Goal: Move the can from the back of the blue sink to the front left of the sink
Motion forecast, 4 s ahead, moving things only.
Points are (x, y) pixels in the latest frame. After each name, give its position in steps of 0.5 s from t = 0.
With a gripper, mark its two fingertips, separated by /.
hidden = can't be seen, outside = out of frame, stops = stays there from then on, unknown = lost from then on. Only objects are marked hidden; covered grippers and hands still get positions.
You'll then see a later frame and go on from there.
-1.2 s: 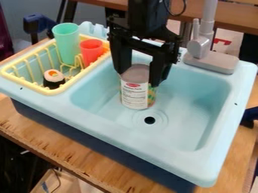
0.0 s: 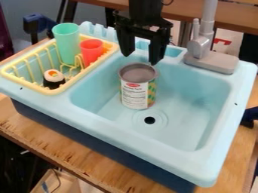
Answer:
labeled tin can: (138, 86) (138, 86) (138, 86) (138, 86) (131, 90) (124, 97) (121, 103) (120, 108) (119, 111)
black robot gripper: (127, 56)/(153, 65) (130, 57)/(155, 64) (132, 58)/(157, 65) (134, 60)/(158, 67) (128, 72)/(153, 81) (122, 80)/(148, 88) (120, 77)/(146, 84) (118, 72)/(146, 79) (117, 70)/(145, 76)

